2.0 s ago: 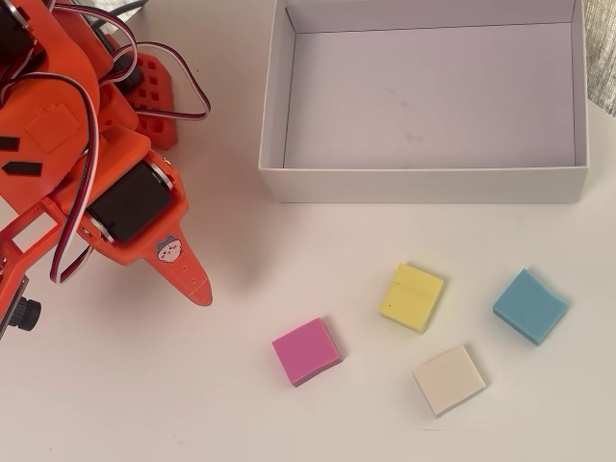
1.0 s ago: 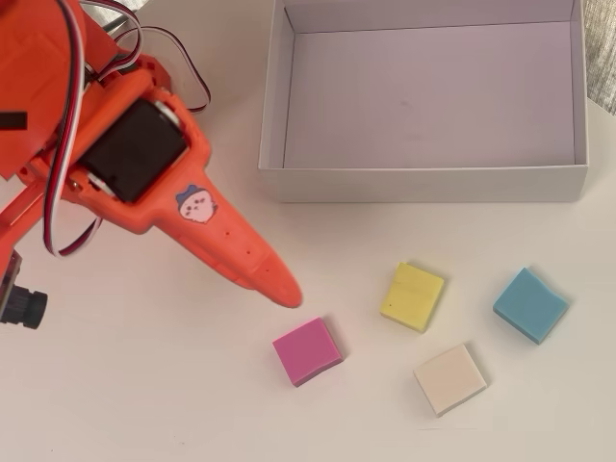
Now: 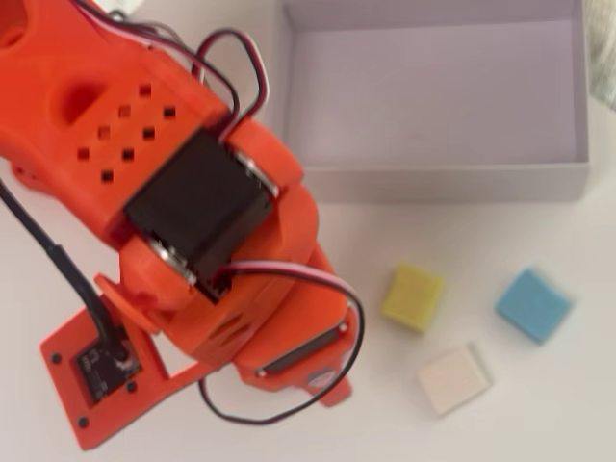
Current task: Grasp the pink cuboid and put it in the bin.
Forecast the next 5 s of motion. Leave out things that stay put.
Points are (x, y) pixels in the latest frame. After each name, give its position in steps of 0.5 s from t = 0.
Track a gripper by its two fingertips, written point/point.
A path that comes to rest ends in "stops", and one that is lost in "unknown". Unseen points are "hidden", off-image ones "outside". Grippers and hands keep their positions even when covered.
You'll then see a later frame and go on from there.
pink cuboid: hidden hidden hidden hidden hidden (435, 54) (416, 59) (465, 128) (478, 145) stops
orange robot gripper: (343, 400)/(306, 371) (336, 393)/(290, 345) (326, 385)/(290, 337) (321, 378)/(294, 335) (339, 375)/(300, 332) (472, 44)/(408, 77) (448, 51)/(402, 83) (529, 13)/(432, 104) (396, 168)/(344, 230) (269, 322)/(261, 327) (234, 314)/(227, 309)

